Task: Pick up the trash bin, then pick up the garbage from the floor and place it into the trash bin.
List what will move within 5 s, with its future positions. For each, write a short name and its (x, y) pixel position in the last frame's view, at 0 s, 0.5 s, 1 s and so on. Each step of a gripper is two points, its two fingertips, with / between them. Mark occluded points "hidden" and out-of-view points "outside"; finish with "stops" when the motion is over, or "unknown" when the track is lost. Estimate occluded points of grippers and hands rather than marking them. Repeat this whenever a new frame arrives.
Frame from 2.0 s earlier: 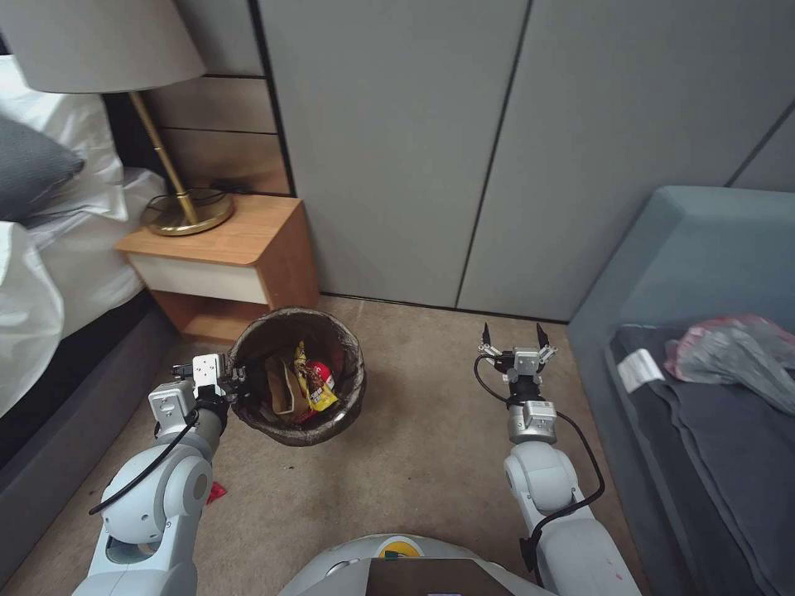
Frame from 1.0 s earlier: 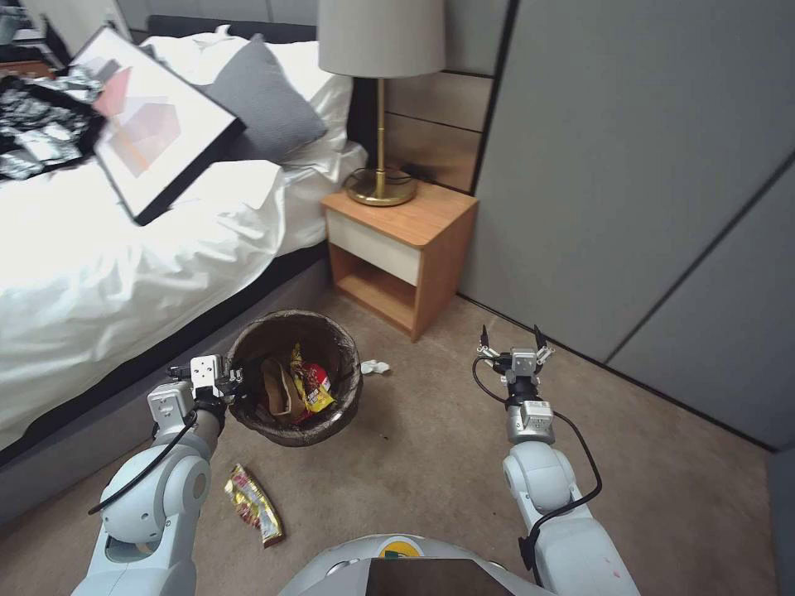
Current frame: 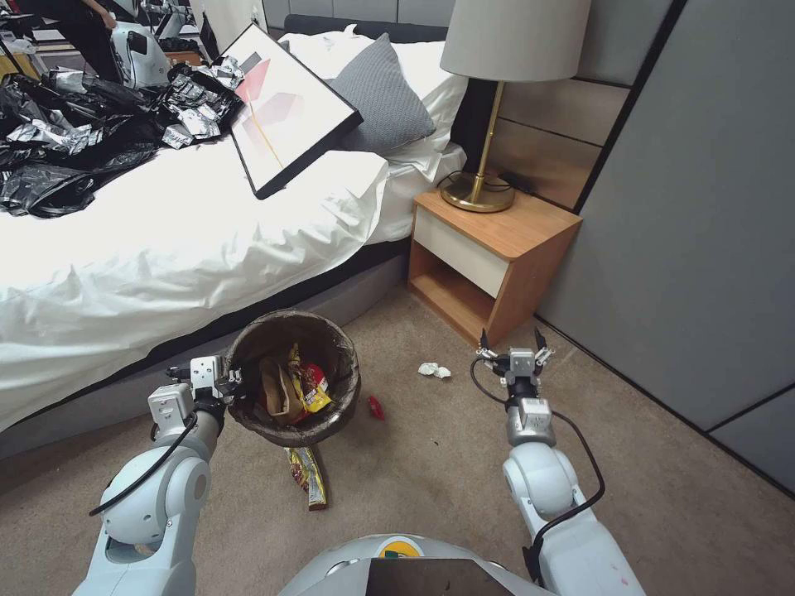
crumpled white tissue: (435, 370) (435, 370) (435, 370) (435, 370) (435, 370) (435, 370) (435, 370) (435, 370) (434, 369) (433, 363) (426, 329)
robot's right gripper: (537, 328)/(487, 327) (496, 304)/(458, 308) (455, 324)/(423, 333) (451, 351)/(420, 361) (456, 363)/(426, 372) (458, 358)/(428, 369) (455, 362)/(425, 373) (454, 363)/(425, 374) (446, 364)/(434, 369) (438, 364)/(438, 364) (430, 323)/(430, 323)

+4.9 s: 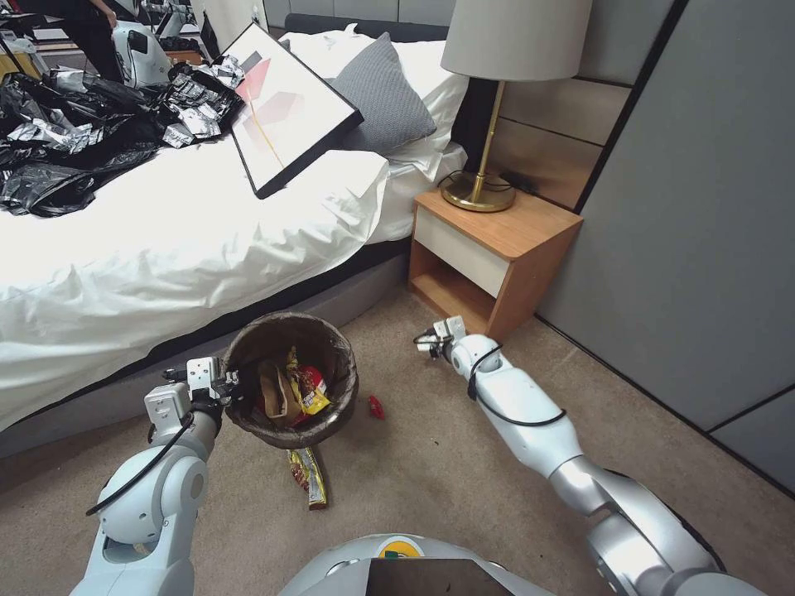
crumpled white tissue: (429, 345) (399, 275) (314, 267) (276, 344) (287, 372) (311, 391) (317, 379) (315, 372) stops
small red wrapper: (375, 407) (375, 407) (375, 407) (375, 407) (375, 407) (375, 407) (375, 407) (375, 407) (377, 407) (390, 408) (416, 409)
long yellow snack wrapper: (307, 473) (307, 473) (307, 473) (307, 473) (307, 473) (307, 473) (307, 473) (307, 473) (308, 472) (320, 466) (344, 455)
robot's right gripper: (432, 336)/(432, 336) (407, 262)/(407, 262) (320, 270)/(320, 270) (286, 343)/(286, 343) (292, 364)/(289, 367) (296, 342)/(273, 363) (333, 278)/(289, 305) (520, 241)/(469, 248) (525, 303)/(475, 303) (518, 297)/(468, 298) (516, 296)/(467, 297)

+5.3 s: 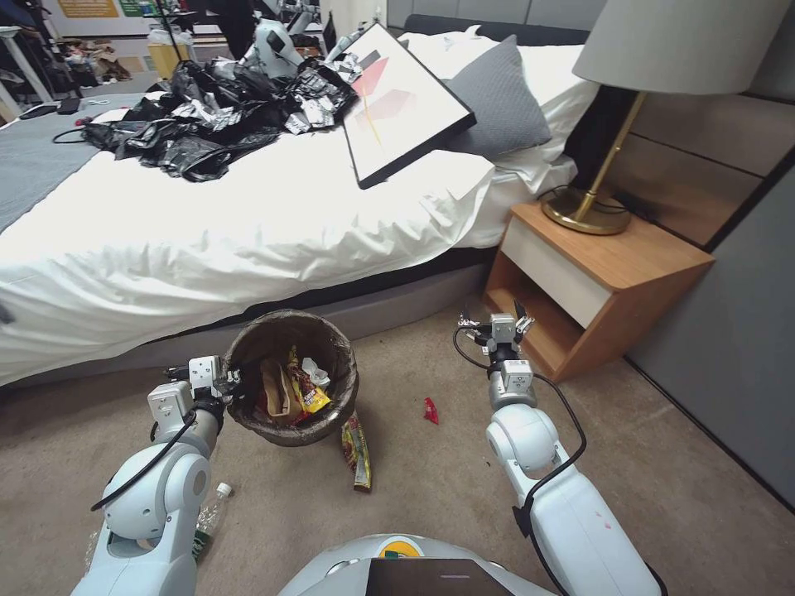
robot's right gripper: (517, 295)/(468, 297) (520, 298)/(471, 300) (461, 323)/(424, 326) (444, 388)/(409, 394) (450, 398)/(415, 405) (453, 405)/(419, 411) (455, 415)/(422, 421) (448, 414)/(423, 419) (441, 414)/(430, 416) (437, 414)/(437, 414) (444, 371)/(444, 371)

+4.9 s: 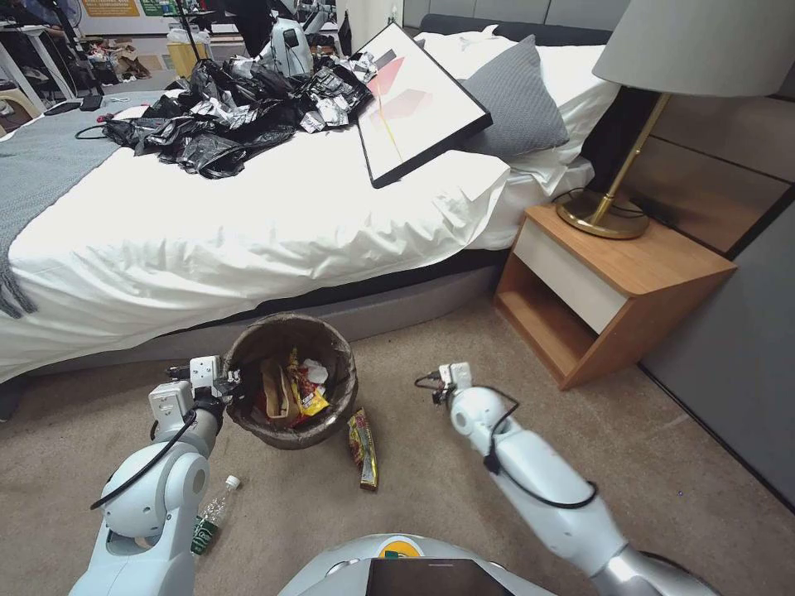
small red wrapper: hidden hidden (314, 280) (275, 332) (279, 362) (283, 392) (286, 393) stops
robot's right gripper: (438, 391)/(438, 391) (404, 283)/(404, 283) (310, 281)/(310, 281) (284, 346)/(284, 346) (281, 363)/(278, 365) (289, 355)/(260, 376) (306, 310)/(258, 338) (485, 203)/(436, 211) (547, 278)/(494, 276) (535, 309)/(484, 307) (531, 307)/(480, 306)

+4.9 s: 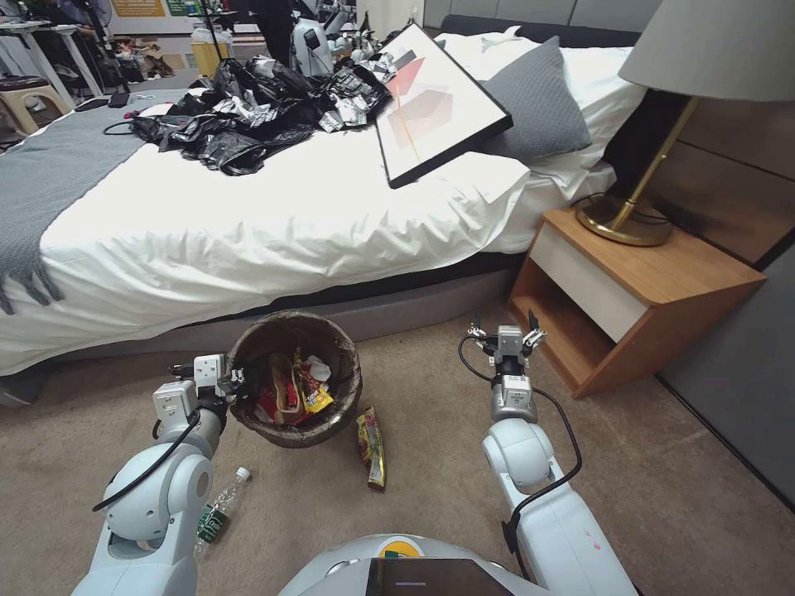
long yellow snack wrapper: (371, 447) (388, 446) (400, 447) (405, 448) (409, 448) (409, 448) (409, 448) (410, 448) (414, 445) (418, 443) (415, 421)
robot's right gripper: (530, 308)/(480, 306) (534, 308)/(484, 306) (533, 306)/(483, 304) (537, 305)/(487, 303) (508, 315)/(462, 313) (423, 388)/(387, 390) (434, 411)/(397, 413) (431, 428)/(394, 431) (430, 439)/(403, 443) (421, 440)/(413, 441) (412, 417)/(412, 417)

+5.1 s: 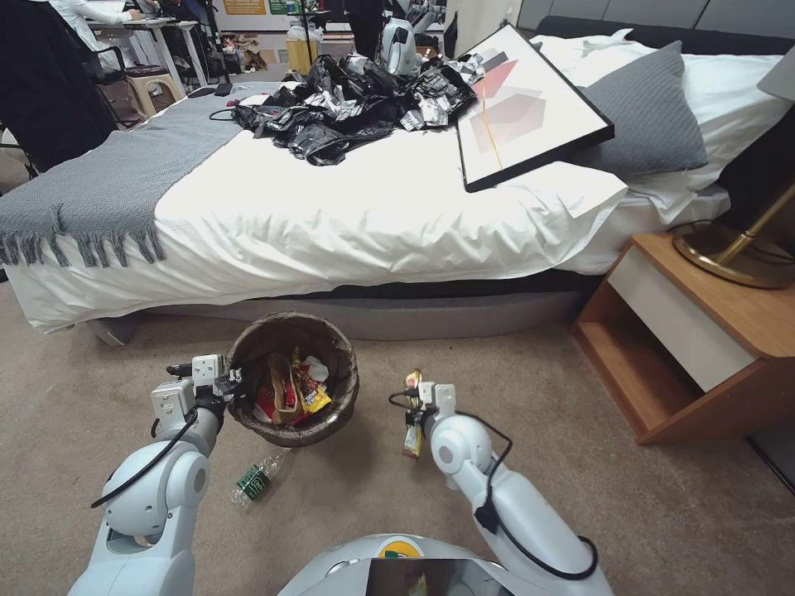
long yellow snack wrapper: (414, 413) (434, 329) (353, 314) (323, 356) (301, 375) (303, 377) (305, 377) (305, 377) (306, 378) stops
robot's right gripper: (411, 402)/(411, 402) (432, 324)/(432, 324) (392, 290)/(392, 290) (303, 354)/(303, 354) (289, 371)/(289, 372) (294, 363)/(281, 369) (321, 338)/(284, 354) (377, 288)/(332, 305) (534, 262)/(479, 270) (582, 339)/(524, 339) (563, 359)/(510, 359)

